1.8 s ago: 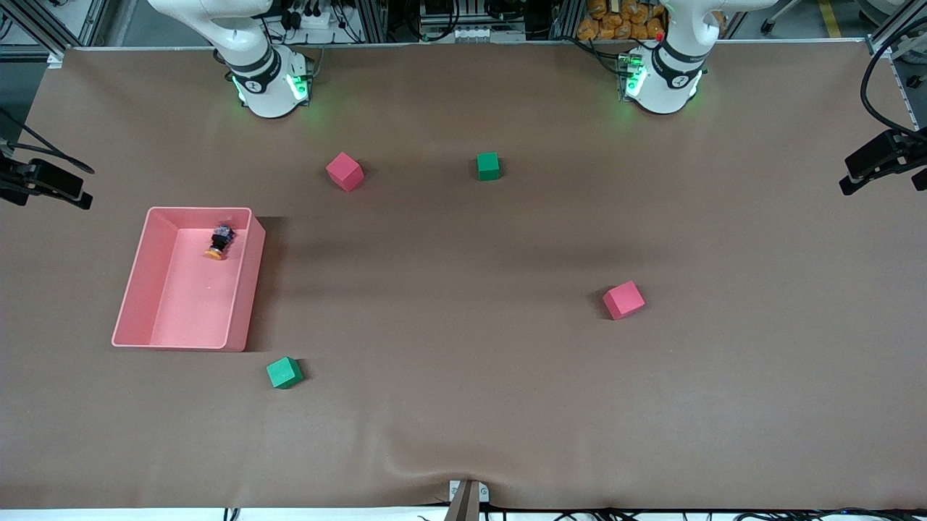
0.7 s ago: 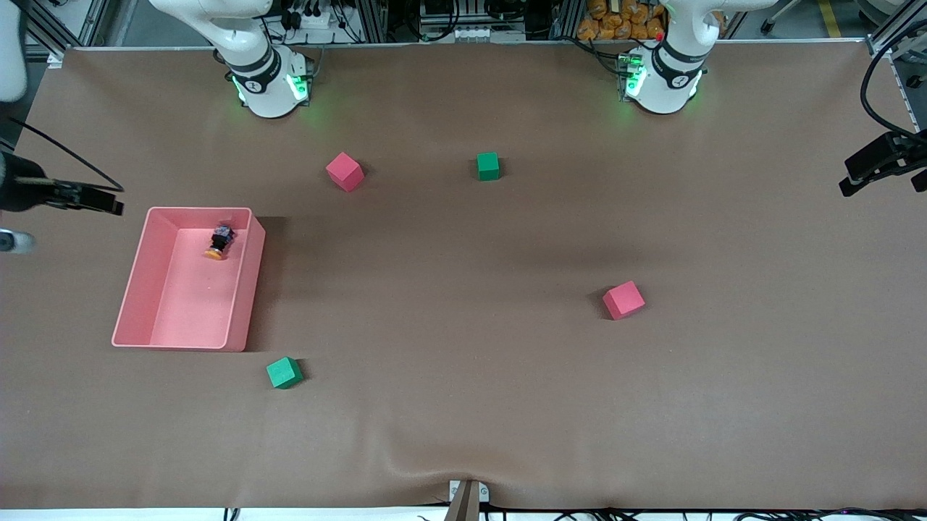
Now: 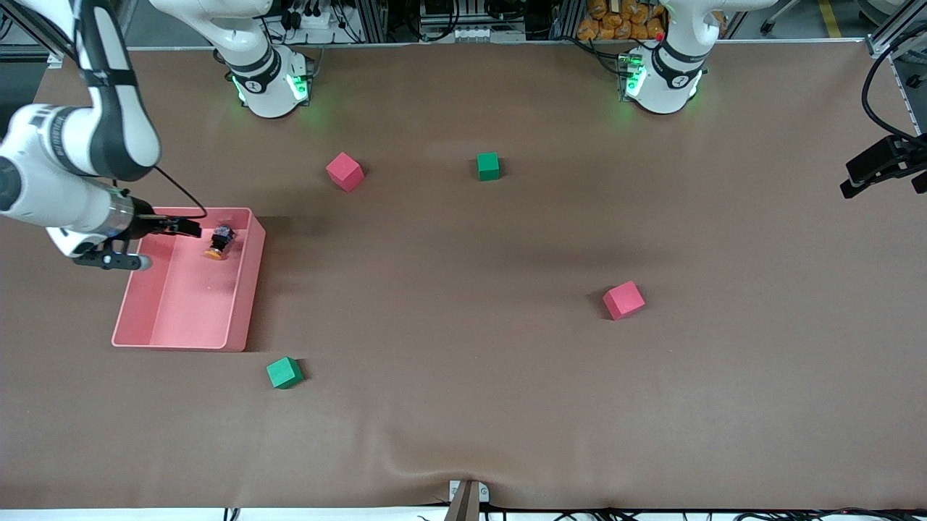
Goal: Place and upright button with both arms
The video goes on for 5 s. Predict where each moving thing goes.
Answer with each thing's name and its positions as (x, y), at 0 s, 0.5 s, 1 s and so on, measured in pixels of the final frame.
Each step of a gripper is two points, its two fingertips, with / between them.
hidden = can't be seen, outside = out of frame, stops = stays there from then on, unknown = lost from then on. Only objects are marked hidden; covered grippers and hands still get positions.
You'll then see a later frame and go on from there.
black push button with orange cap: (220, 240) (220, 240) (220, 240) (220, 240) (220, 240) (219, 240) (209, 242) (185, 255) (209, 287) (302, 311) (402, 312)
robot's right gripper: (156, 229)/(195, 232) (173, 239)/(210, 238) (196, 241)/(231, 240) (197, 239)/(231, 238) (196, 235)/(231, 234) (208, 234)/(227, 233) (206, 238)/(221, 237) (169, 248)/(186, 245) (200, 290)/(219, 284) (282, 318)/(300, 311) (405, 308)/(423, 301)

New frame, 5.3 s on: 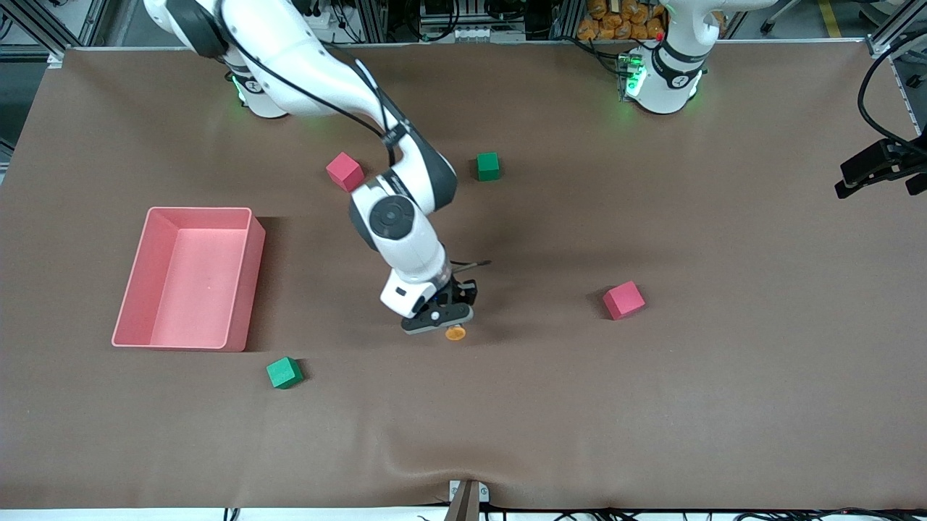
black push button with orange cap: (455, 317) (474, 307) (483, 299) stops
robot's left gripper: (841, 193)/(907, 189) (839, 194)/(905, 190) (838, 194)/(905, 191) (838, 194)/(904, 191) (837, 195)/(903, 192) (833, 197)/(898, 194) (800, 212)/(862, 212) (708, 225)/(765, 226) (599, 249)/(649, 251) (529, 272)/(574, 270) (499, 292)/(540, 291)
robot's right gripper: (443, 316)/(461, 311) (466, 304)/(483, 302) (475, 293)/(491, 291) (473, 291)/(494, 289) (464, 295)/(503, 291) (409, 314)/(451, 314) (324, 332)/(366, 340) (275, 341)/(304, 360) (258, 343)/(283, 365) (247, 336)/(273, 356) (199, 309)/(237, 311)

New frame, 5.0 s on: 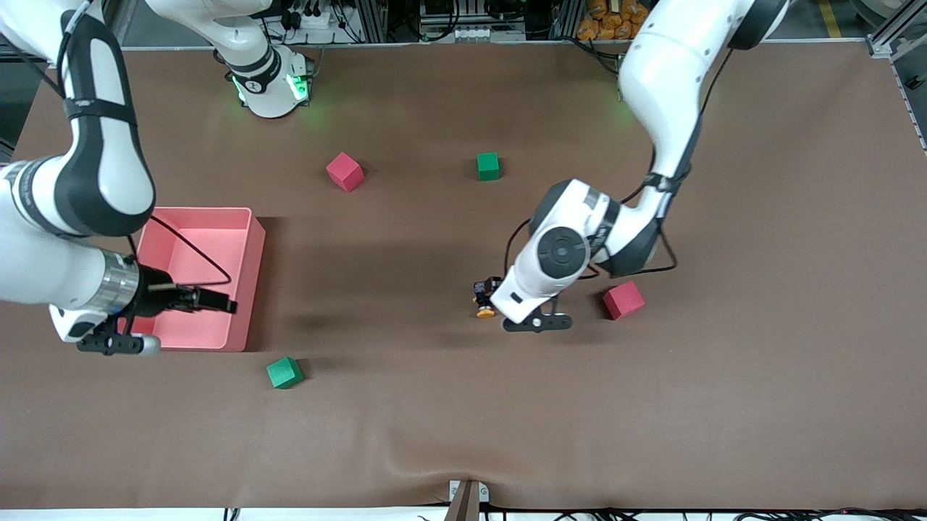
black push button with orange cap: (484, 300) hidden hidden hidden hidden hidden hidden hidden hidden (457, 280) (465, 276)
robot's left gripper: (498, 292)/(539, 290) (471, 295)/(510, 293) (472, 303)/(510, 300) (470, 302)/(507, 299) (468, 300)/(504, 297) (472, 300)/(501, 298) (478, 300)/(494, 299) (471, 304)/(487, 303) (441, 286)/(459, 283) (445, 284)/(463, 279) (453, 282)/(469, 274)
robot's right gripper: (197, 308)/(235, 310) (156, 263)/(202, 260) (97, 219)/(146, 215) (54, 177)/(109, 177) (42, 171)/(100, 172) (50, 176)/(109, 177) (46, 179)/(104, 181) (29, 174)/(86, 179) (38, 172)/(95, 176) (45, 172)/(102, 174) (42, 168)/(101, 170)

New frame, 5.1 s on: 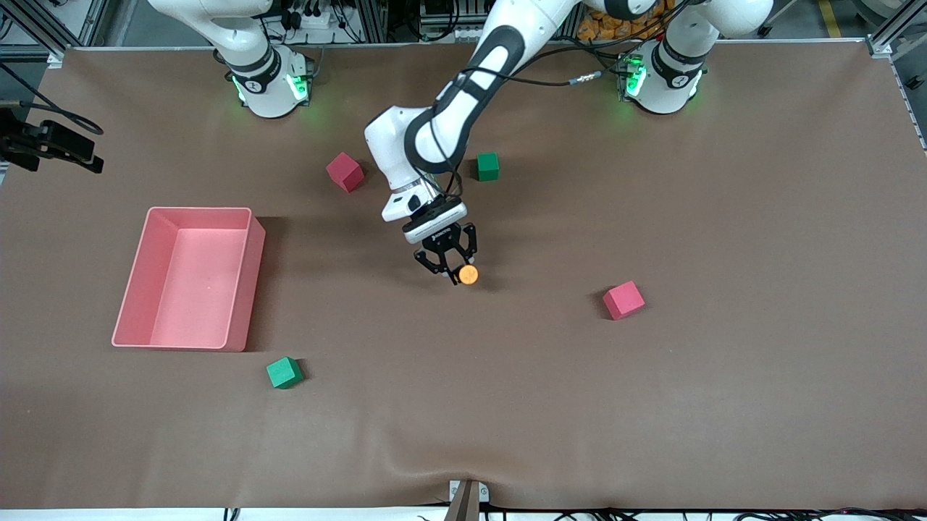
robot's left gripper: (457, 284)/(472, 275) (467, 287)/(482, 279) (470, 290)/(485, 281) (472, 290)/(486, 282) (475, 290)/(488, 282) (473, 289)/(487, 281) (471, 289)/(485, 281) (470, 288)/(484, 280) (470, 287)/(484, 279) (465, 288)/(487, 276) (451, 280)/(483, 262)
robot's right gripper: (40, 165)/(99, 167) (30, 162)/(91, 163) (18, 159)/(79, 162) (20, 155)/(79, 162) (32, 153)/(92, 159) (34, 152)/(93, 157) (35, 151)/(94, 157) (28, 147)/(88, 153) (17, 143)/(78, 150) (14, 142)/(75, 149) (9, 141)/(69, 149)

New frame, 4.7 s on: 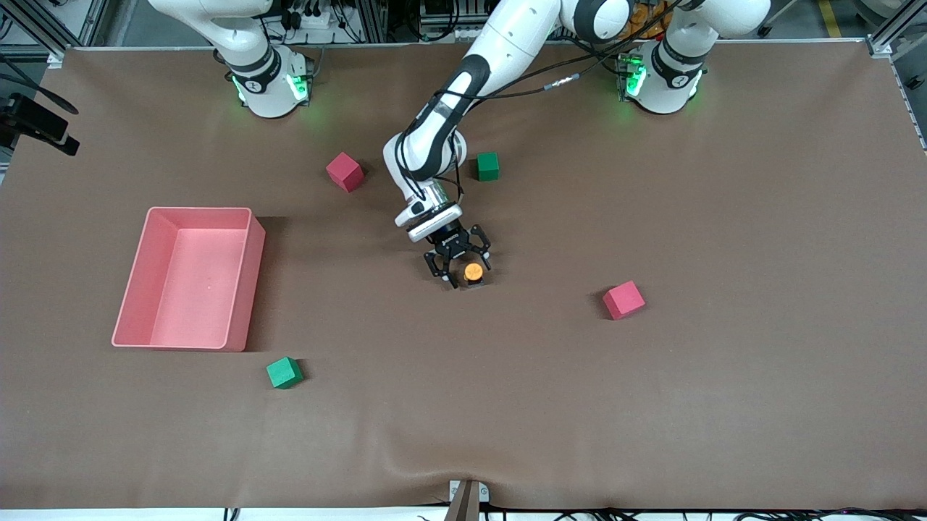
robot's left gripper: (459, 287)/(489, 271) (444, 268)/(477, 250) (444, 248)/(478, 229) (487, 278)/(530, 259) (545, 332)/(596, 319) (633, 360)/(687, 355) (683, 328)/(740, 325) (768, 240)/(832, 240) (816, 181)/(883, 180) (803, 180)/(865, 179) (803, 183)/(865, 182)

